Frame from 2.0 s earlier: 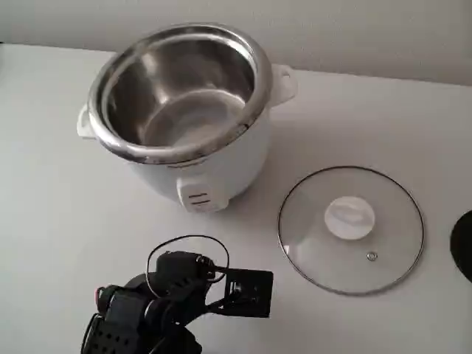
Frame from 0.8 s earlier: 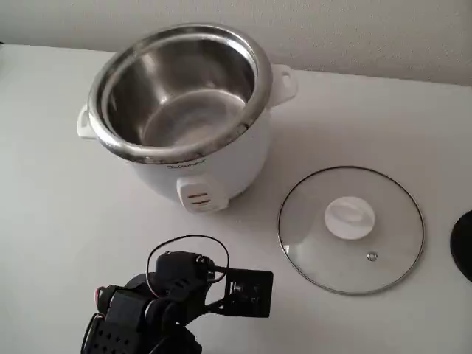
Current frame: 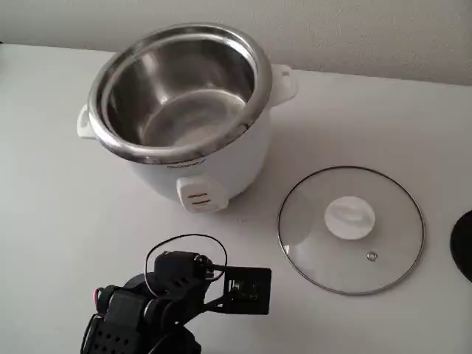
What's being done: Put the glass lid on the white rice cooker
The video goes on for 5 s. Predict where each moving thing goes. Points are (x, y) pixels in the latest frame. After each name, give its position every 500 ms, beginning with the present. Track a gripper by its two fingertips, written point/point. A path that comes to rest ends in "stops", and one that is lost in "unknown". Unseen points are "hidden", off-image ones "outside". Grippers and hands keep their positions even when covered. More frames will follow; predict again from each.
glass lid with white handle: (351, 230) (351, 230) (351, 230) (351, 230) (350, 231) (346, 228) (337, 200) (315, 134) (257, 69) (199, 56) (181, 65)
gripper: (212, 270)/(212, 270) (240, 257)/(240, 257) (282, 230)/(284, 214) (339, 215)/(344, 197) (359, 203)/(361, 193) (355, 197)/(355, 197) (333, 161)/(333, 161) (322, 86)/(322, 85) outside outside outside

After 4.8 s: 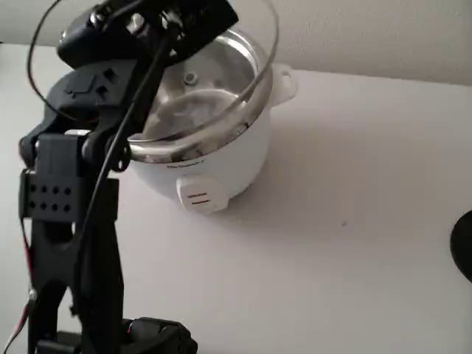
glass lid with white handle: (176, 57) (190, 78) (186, 85) (178, 87) (177, 84) (176, 80) (177, 78) (183, 77) (189, 76) (186, 77) (175, 80)
gripper: outside (175, 4)/(175, 4) (169, 14)/(169, 14) (161, 22)/(161, 22) (170, 22)/(170, 22) (166, 16)/(166, 16) (162, 7)/(162, 7) outside (182, 12)/(182, 12) (181, 15)/(181, 15) (166, 25)/(166, 25)

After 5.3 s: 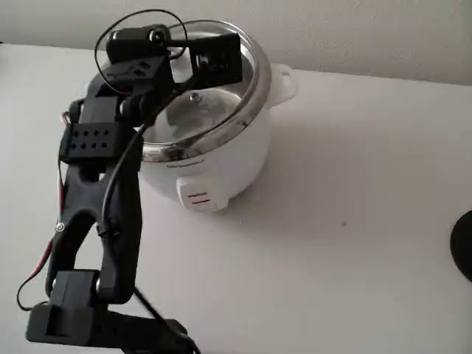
gripper: (165, 25)/(165, 25) (169, 25)/(169, 17) (165, 45)/(160, 3) (218, 116)/(217, 105) (213, 233)/(213, 232) (218, 274)/(218, 274) stops

